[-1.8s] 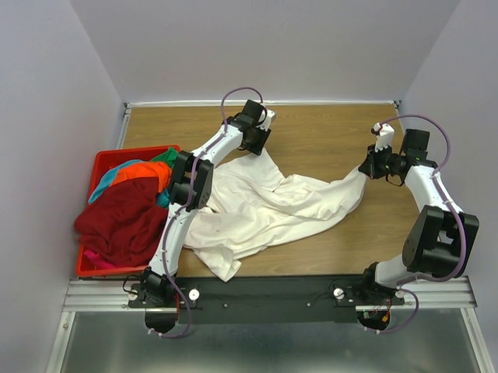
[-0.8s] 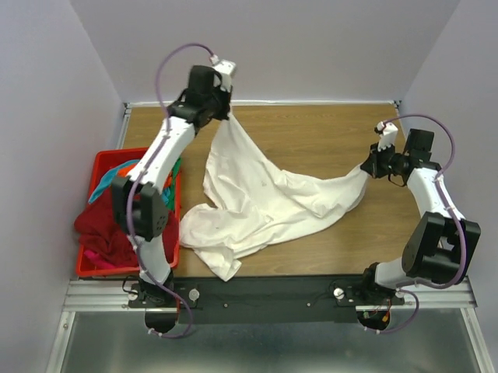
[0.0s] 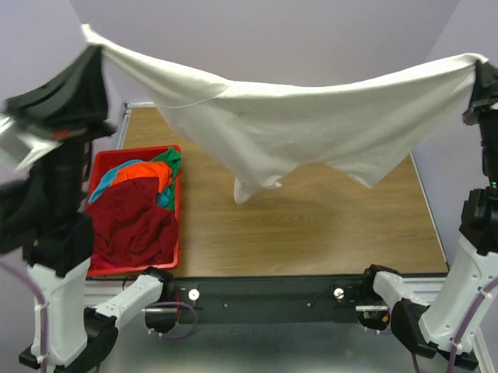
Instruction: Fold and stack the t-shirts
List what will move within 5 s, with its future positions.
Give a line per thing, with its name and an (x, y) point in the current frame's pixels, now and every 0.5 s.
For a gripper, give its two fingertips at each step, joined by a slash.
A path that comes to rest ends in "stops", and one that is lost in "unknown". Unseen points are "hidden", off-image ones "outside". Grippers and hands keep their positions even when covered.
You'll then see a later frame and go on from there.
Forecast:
white t-shirt: (292, 124) (286, 186) (285, 213) (279, 211) (279, 211) (283, 209) (289, 206) (294, 204) stops
robot's left gripper: (93, 40)/(93, 40) (132, 67)/(132, 67) (207, 83)/(224, 81) (187, 85)/(211, 87) (206, 157)/(220, 160) (202, 159)/(216, 163) (201, 158)/(216, 162) (201, 158)/(216, 162) (222, 165)/(235, 172) (264, 200)/(273, 212) (270, 230)/(277, 242)
robot's right gripper: (479, 57)/(479, 57) (479, 73)/(479, 73) (367, 144)/(390, 143) (361, 160)/(383, 154) (362, 188)/(380, 184) (363, 208)/(377, 205) (377, 201)/(377, 201) (385, 166)/(403, 162) (371, 233)/(378, 216) (375, 246)/(378, 229) (373, 247)/(377, 233)

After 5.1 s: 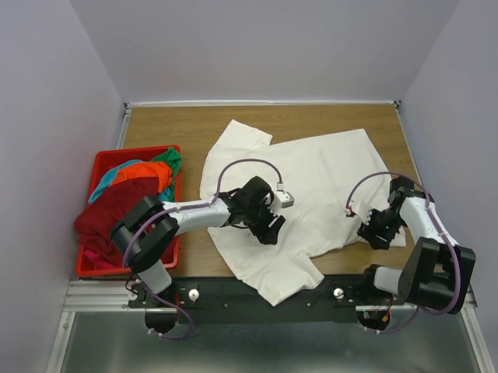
white t-shirt: (294, 204) (294, 204) (294, 204) (294, 204) (295, 212) (291, 228) stops
robot's left gripper: (269, 232)/(277, 243) (269, 232)/(278, 243) (261, 219)/(274, 233) (231, 140)/(252, 147) (245, 176)/(255, 177) (240, 205)/(250, 205) (232, 148)/(247, 149) (219, 148)/(234, 151) (216, 151)/(231, 154) (213, 146)/(229, 149) (215, 140)/(228, 142)
robot's right gripper: (373, 248)/(377, 234) (388, 238)/(389, 236) (386, 228)/(400, 211) (359, 177)/(374, 175) (368, 175)/(376, 174) (373, 198)/(379, 196) (369, 173)/(381, 171) (363, 153)/(374, 155) (364, 154)/(369, 155) (365, 156)/(365, 156) (365, 155)/(365, 155)

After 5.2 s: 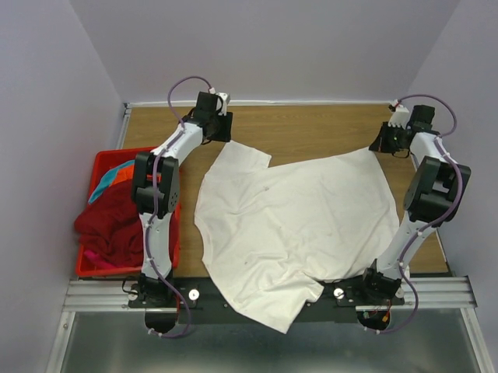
white t-shirt: (291, 228) (291, 228) (291, 228) (291, 228) (291, 219) (289, 176) (277, 98) (270, 168) (283, 222) (292, 145) (281, 134)
robot's left gripper: (217, 136)/(229, 138) (222, 139)/(231, 141) (225, 141)/(230, 142) (229, 143)/(229, 143) (221, 114)/(221, 114) (200, 73)/(200, 73) (78, 24)/(78, 24) (83, 31)/(83, 31) (217, 104)/(217, 104) (206, 57)/(206, 57) (113, 54)/(113, 54)
robot's right gripper: (369, 148)/(369, 148) (369, 154)/(369, 154) (368, 153)/(368, 153) (367, 156)/(367, 156) (372, 152)/(372, 152) (416, 86)/(416, 86) outside outside (386, 136)/(386, 136) (401, 96)/(401, 96) (474, 74)/(474, 74)

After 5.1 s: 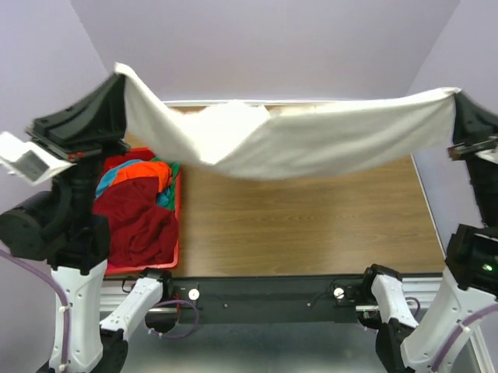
white t-shirt: (279, 135) (273, 215) (271, 220) (270, 220) (268, 221) (268, 221) (268, 221) (268, 220) (264, 218) stops
robot's left gripper: (124, 68)/(124, 68) (199, 161)/(199, 161) (203, 166)/(203, 166) stops
robot's right gripper: (457, 89)/(457, 89) (375, 203)/(375, 203) (350, 219)/(350, 219) (327, 247)/(325, 236) (331, 242)/(334, 231) (324, 228)/(331, 214) (324, 223)/(331, 214) (329, 225)/(331, 224) (328, 181)/(328, 181) (307, 186)/(317, 175) (307, 207)/(316, 202)

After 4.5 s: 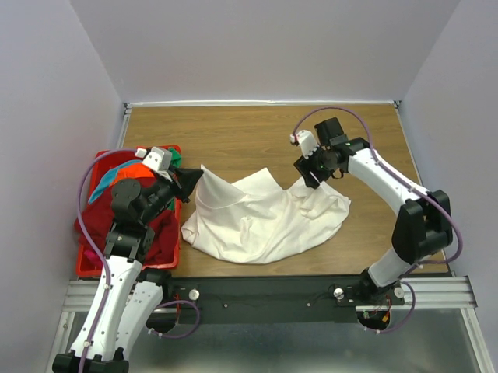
white t-shirt: (262, 218) (262, 218) (262, 218) (262, 218) (264, 201) (271, 128) (244, 143) (252, 141) (279, 136) (265, 219) (273, 219)
robot's left gripper: (202, 169)/(202, 169) (202, 169)/(202, 169) (202, 169)/(202, 169) (202, 170)/(202, 170) (196, 149)/(196, 149) (153, 49)/(153, 49) (76, 42)/(76, 42) (141, 49)/(141, 49) (42, 37)/(42, 37) (104, 63)/(104, 63) (214, 103)/(214, 103)
robot's right gripper: (307, 185)/(318, 173) (307, 207)/(316, 203) (308, 205)/(315, 204) (309, 206)/(309, 206) (334, 174)/(334, 174) (420, 79)/(420, 79) (402, 135)/(402, 135) (411, 100)/(411, 100) outside (481, 97)/(481, 97) (369, 145)/(369, 145)

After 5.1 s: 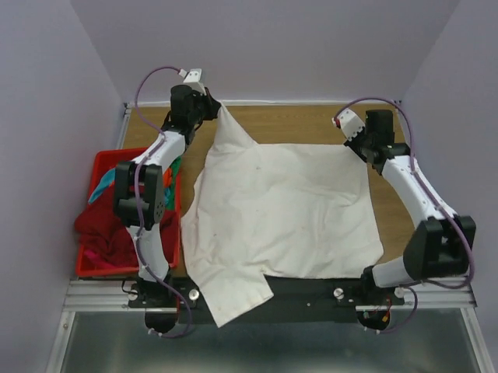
white t-shirt: (276, 215) (275, 200) (275, 187) (278, 188) (278, 188) (275, 185) (260, 175) (245, 165) (295, 208) (287, 211) (288, 199)
robot's left gripper: (218, 102)/(218, 102) (215, 89)/(215, 89) (215, 92)/(215, 92) (218, 92)/(218, 92) (217, 93)/(217, 93) (212, 94)/(212, 94) (184, 56)/(184, 56) (39, 72)/(39, 72) (174, 67)/(174, 67) (225, 102)/(225, 102) (219, 92)/(219, 92)
robot's right gripper: (364, 147)/(364, 147) (363, 134)/(363, 134) (373, 123)/(373, 123) (371, 138)/(371, 138) (374, 132)/(374, 132) (376, 132)/(376, 132) (448, 84)/(448, 84) outside (445, 103)/(445, 103) (363, 148)/(363, 148) (365, 130)/(365, 130)

